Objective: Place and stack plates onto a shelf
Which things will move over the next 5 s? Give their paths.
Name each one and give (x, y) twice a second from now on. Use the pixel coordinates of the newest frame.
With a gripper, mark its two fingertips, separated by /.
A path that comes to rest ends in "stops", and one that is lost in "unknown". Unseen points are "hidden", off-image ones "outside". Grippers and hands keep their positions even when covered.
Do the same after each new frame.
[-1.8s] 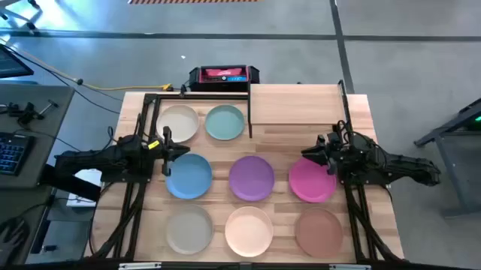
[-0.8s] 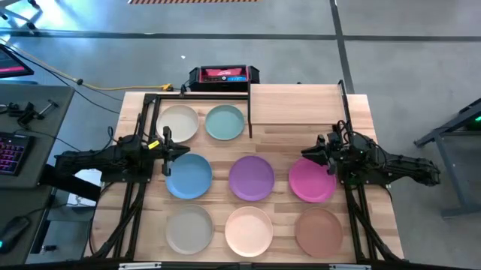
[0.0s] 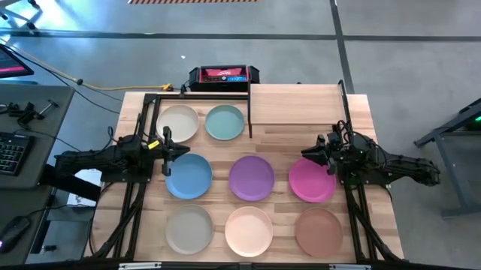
robot's left gripper: (190, 150)/(190, 150) (190, 150)/(190, 150) (190, 150)/(190, 150) (187, 139)/(187, 140) (186, 137)/(186, 138) (180, 131)/(180, 131) (171, 123)/(171, 123) (177, 116)/(177, 117) (189, 117)/(189, 118) (191, 120)/(191, 121) (191, 124)/(191, 124)
robot's right gripper: (302, 155)/(301, 153) (302, 155)/(301, 153) (302, 155)/(301, 153) (302, 155)/(301, 153) (303, 155)/(302, 152) (309, 148)/(307, 145) (324, 141)/(319, 135) (318, 139)/(316, 132) (312, 146)/(311, 142) (313, 158)/(317, 155) (310, 172)/(315, 169)

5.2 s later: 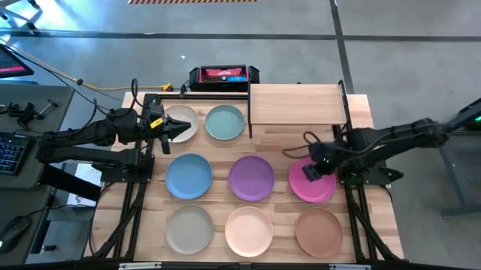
pink plate: (313, 179) (313, 179) (311, 179) (311, 179) (312, 179) (314, 180) (315, 181) (312, 182) (307, 175) (301, 159) (299, 136)
robot's right gripper: (308, 179)/(315, 177) (305, 191)/(313, 189) (300, 199)/(306, 194) (297, 200)/(302, 195) (297, 199)/(303, 194) (300, 197)/(301, 195) (299, 195)/(299, 195) (297, 195)/(297, 195) (298, 189)/(298, 189) (291, 171)/(291, 171) (287, 150)/(287, 150)

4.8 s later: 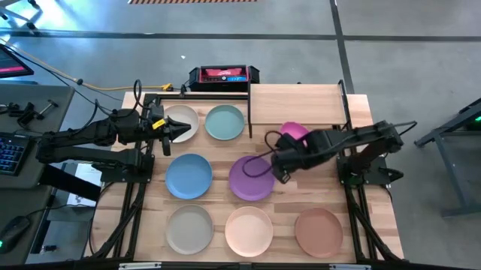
pink plate: (298, 146) (300, 121) (308, 97) (319, 98) (322, 103) stops
robot's left gripper: (191, 126)/(191, 127) (191, 125)/(191, 125) (190, 122)/(190, 123) (188, 118)/(189, 118) stops
robot's right gripper: (288, 159)/(288, 159) (289, 136)/(289, 136) (298, 113)/(298, 113) (307, 114)/(307, 114) (310, 119)/(310, 119) (309, 117)/(309, 117) (310, 116)/(310, 116) stops

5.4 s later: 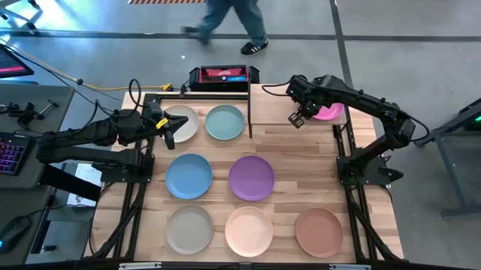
robot's left gripper: (188, 118)/(188, 119) (188, 118)/(188, 119) (188, 118)/(188, 119) (188, 118)/(188, 119) (187, 116)/(188, 117) (190, 120)/(190, 121) (195, 125)/(196, 125) (204, 138)/(204, 139) (213, 143)/(213, 144) (211, 166)/(211, 166) (208, 181)/(209, 183)
robot's right gripper: (305, 114)/(305, 114) (305, 113)/(305, 113) (307, 114)/(310, 112) (305, 115)/(308, 113) (295, 114)/(298, 112) (287, 129)/(289, 127) (279, 144)/(282, 141) (272, 149)/(275, 147) (272, 148)/(275, 146) (275, 147)/(278, 144) (277, 147)/(280, 145)

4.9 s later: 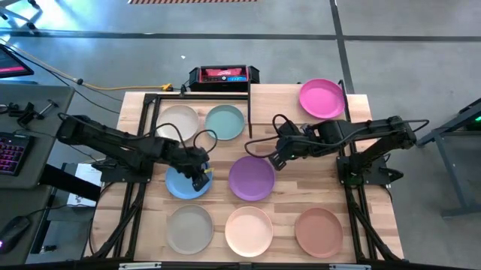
robot's left gripper: (208, 179)/(209, 180) (206, 186)/(209, 189) (206, 188)/(209, 191) (205, 189)/(208, 192) (203, 194)/(206, 197) (203, 192)/(205, 195) (201, 192)/(204, 195) (201, 193)/(204, 195) (201, 195)/(202, 196) (197, 196)/(197, 196) (197, 189)/(197, 189)

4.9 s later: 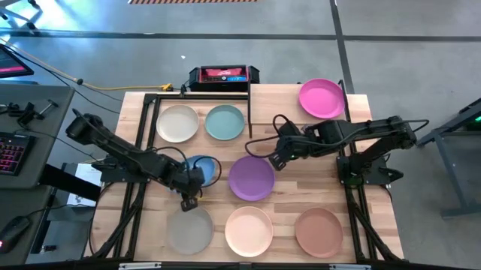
blue plate: (192, 176) (206, 163) (219, 155) (225, 149) (226, 149) (227, 152) (228, 154) (229, 152) (230, 152) (234, 149) (239, 144)
robot's left gripper: (196, 192)/(196, 192) (200, 183)/(200, 183) (205, 175)/(204, 175) (211, 169)/(211, 169) (211, 169)/(211, 169) (211, 171)/(210, 171) (210, 172)/(210, 172) (211, 169)/(211, 170) (211, 171)/(210, 172) (210, 168)/(208, 174) (211, 160)/(209, 166)
robot's right gripper: (276, 150)/(281, 145) (272, 148)/(278, 145) (266, 138)/(272, 136) (254, 134)/(260, 131) (248, 136)/(253, 134) (245, 142)/(251, 140) (245, 145)/(249, 144) (250, 144)/(251, 144) (251, 142)/(251, 142) (254, 140)/(254, 140) (267, 131)/(267, 131)

